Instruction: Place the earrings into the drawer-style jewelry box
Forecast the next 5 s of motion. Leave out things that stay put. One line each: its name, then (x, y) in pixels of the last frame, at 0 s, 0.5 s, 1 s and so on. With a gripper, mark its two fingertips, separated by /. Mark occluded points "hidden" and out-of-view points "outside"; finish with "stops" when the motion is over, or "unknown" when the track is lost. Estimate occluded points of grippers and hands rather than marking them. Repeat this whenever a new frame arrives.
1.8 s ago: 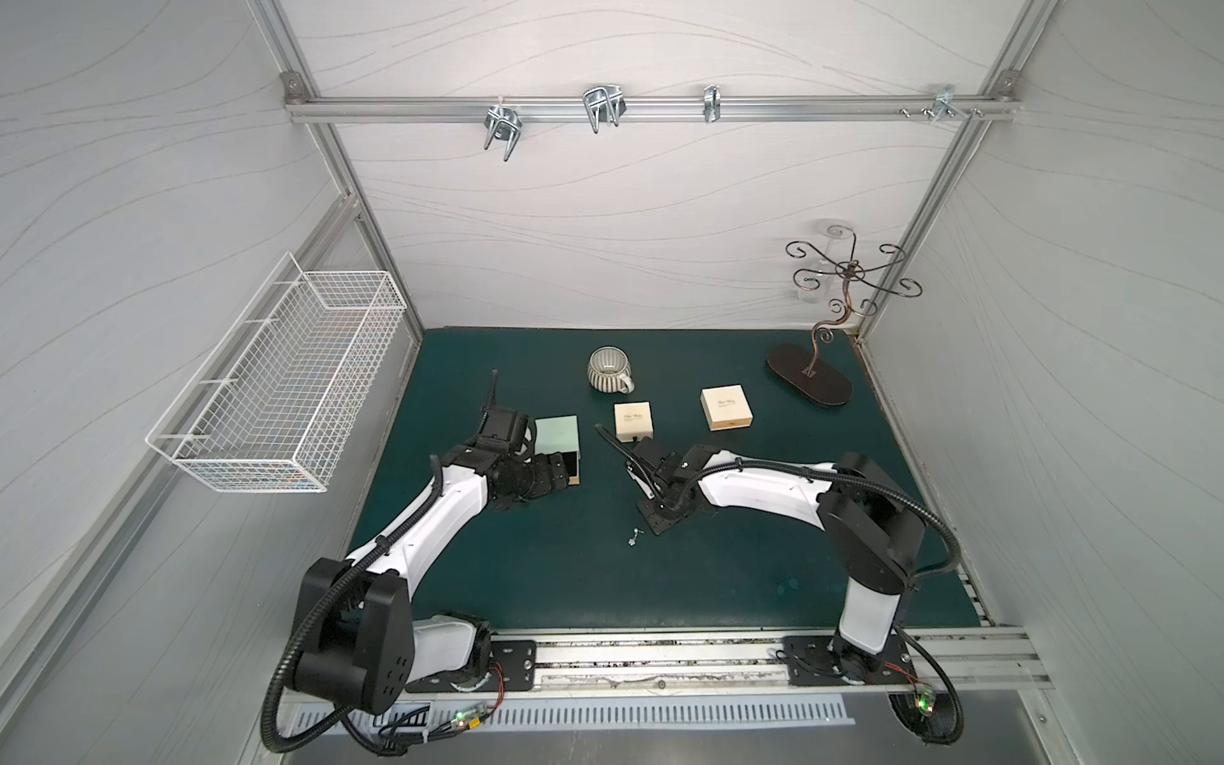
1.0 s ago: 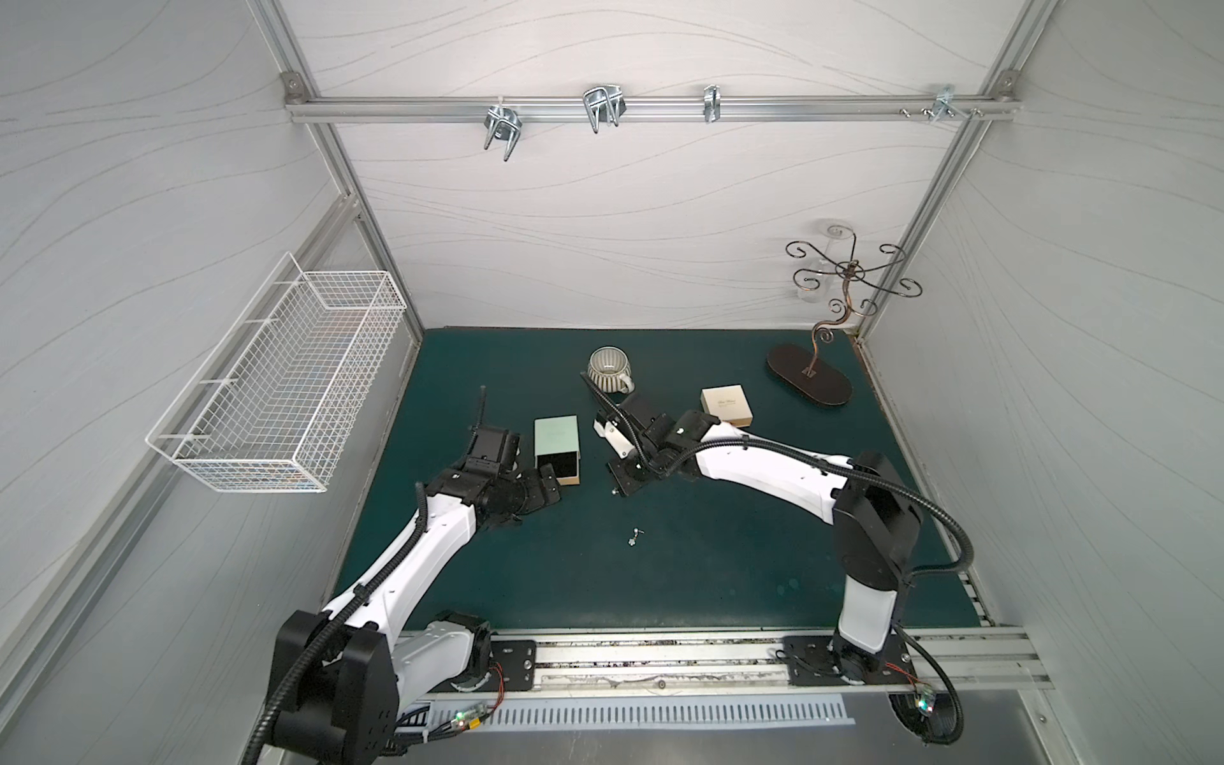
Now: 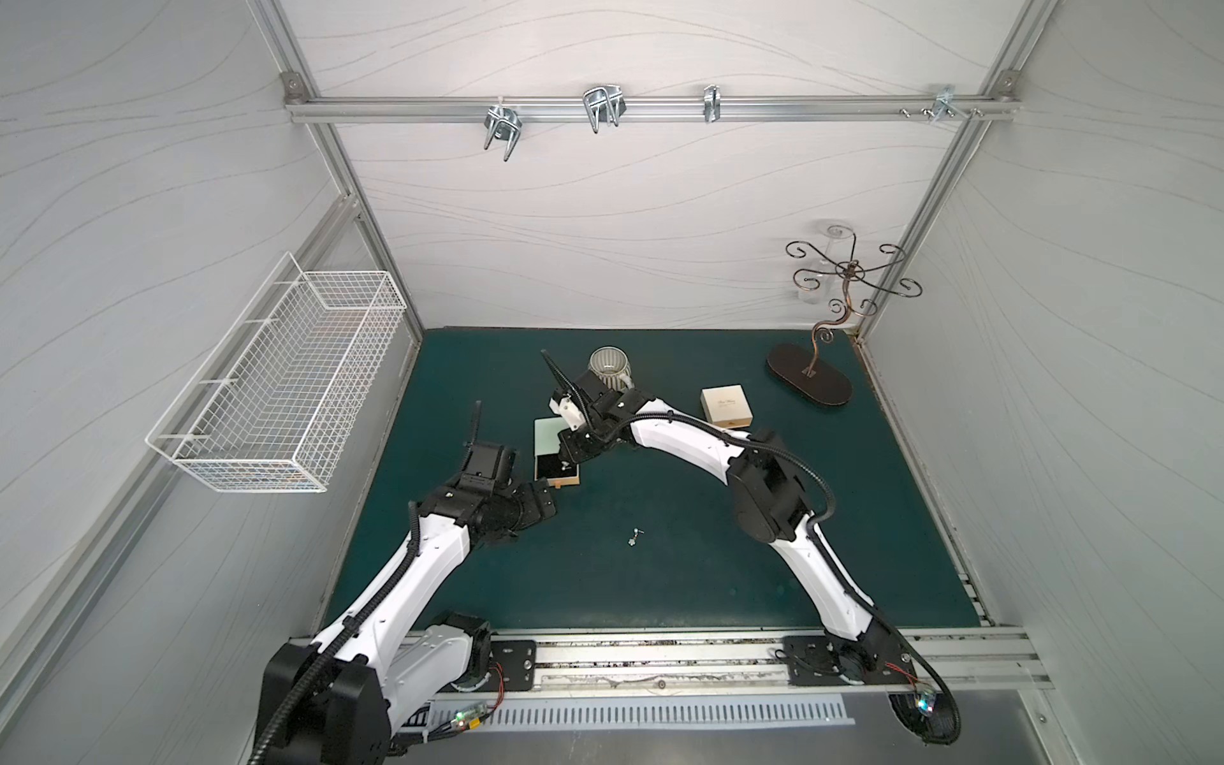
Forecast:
right gripper: (562, 455)/(568, 461) (578, 460)/(588, 469) (629, 488)/(641, 500) (635, 523)/(647, 534) stops

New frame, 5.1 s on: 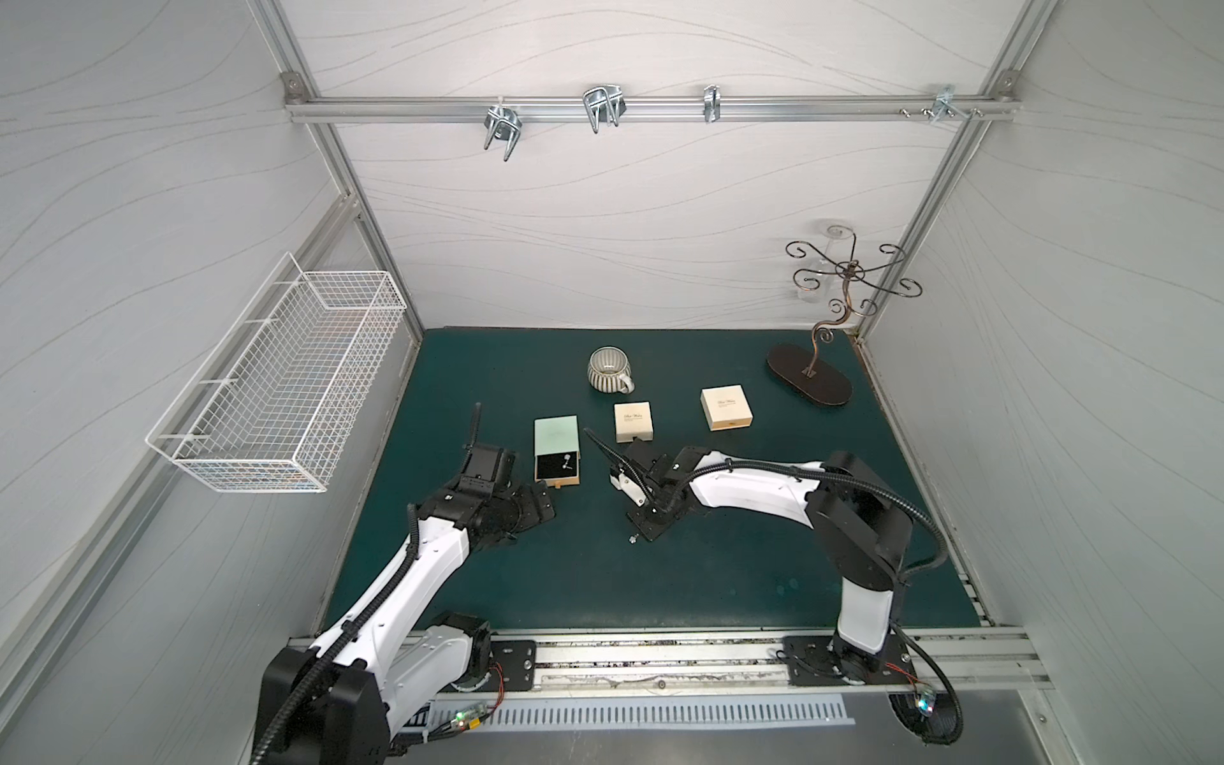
small silver pearl earring: (633, 537) (633, 537) (633, 537) (633, 537) (633, 537) hidden hidden (601, 494) (562, 469) (549, 461) (549, 461)
right gripper: (635, 530)/(646, 541) (636, 533)/(649, 545) (632, 534)/(645, 548) (629, 532)/(643, 546) (630, 533)/(642, 545) (631, 532)/(641, 541) (623, 516)/(631, 526) (601, 491)/(609, 500) (561, 465)/(568, 474) (547, 456)/(555, 464) (547, 454)/(556, 463)

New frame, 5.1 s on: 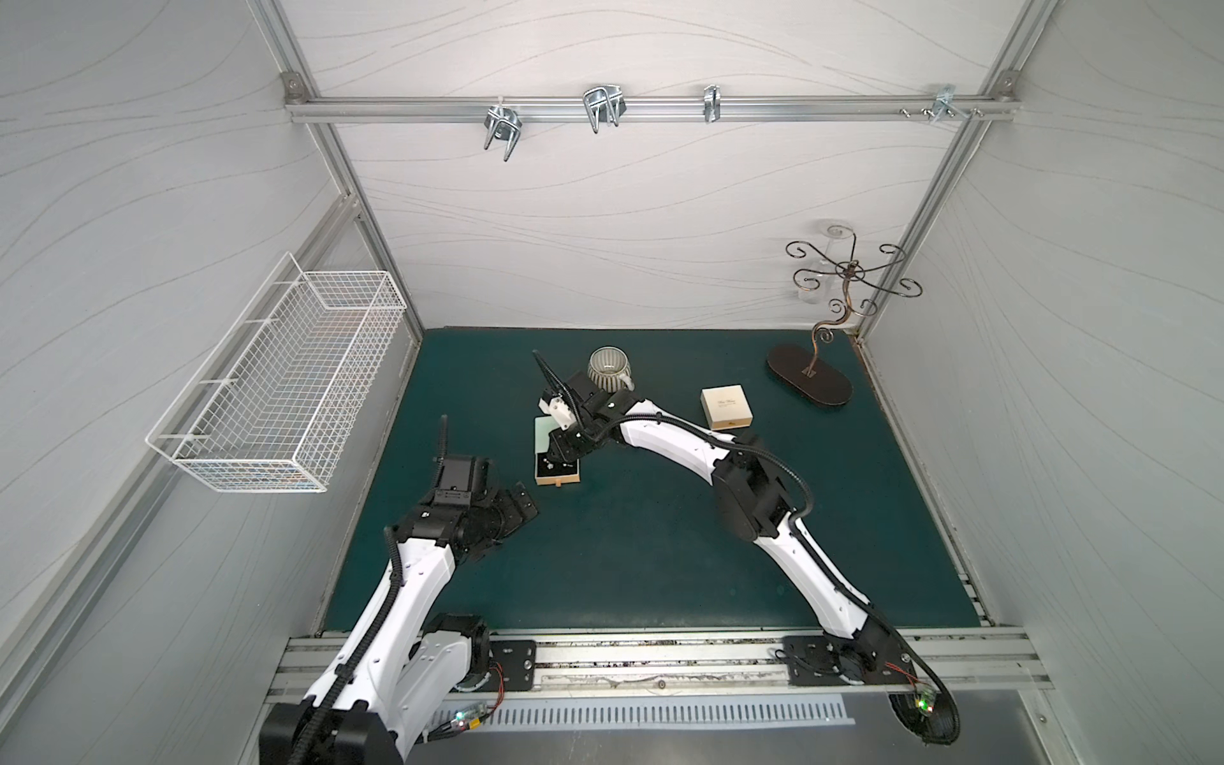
left gripper: (537, 513)/(522, 486) (539, 482)/(530, 457) (547, 413)/(539, 390) (559, 403)/(552, 382) (559, 399)/(553, 382) (565, 404)/(559, 385) stops
right gripper: (547, 453)/(557, 463) (570, 444)/(579, 453) (593, 478)/(602, 492) (570, 483)/(581, 496) (568, 484)/(579, 498) (562, 485)/(573, 499) (560, 483)/(572, 497) (560, 478)/(570, 492) (558, 469)/(568, 483) (559, 463)/(569, 477) (585, 465)/(594, 473)

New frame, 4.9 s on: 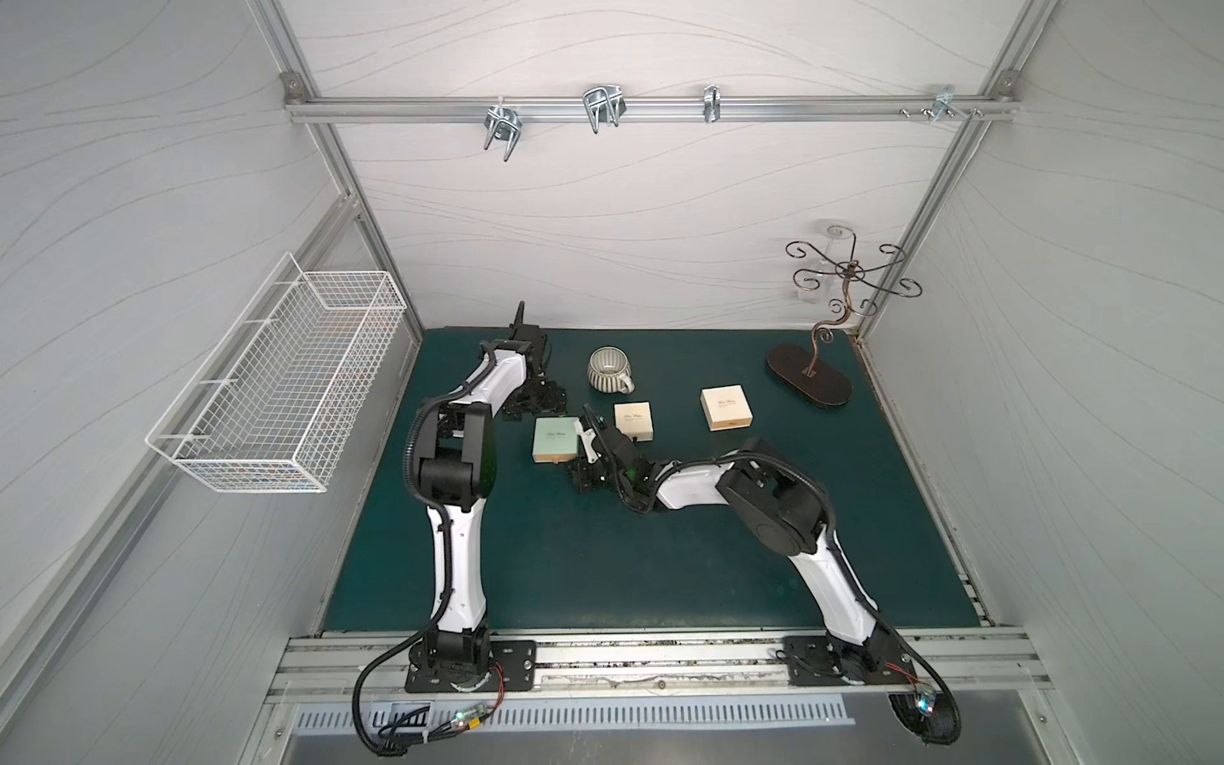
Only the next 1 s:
left gripper: (566, 407)/(560, 388) (531, 435)/(523, 413) (519, 459)/(512, 438)
right gripper: (566, 467)/(576, 480) (708, 452)/(711, 429) (778, 464)/(778, 435)

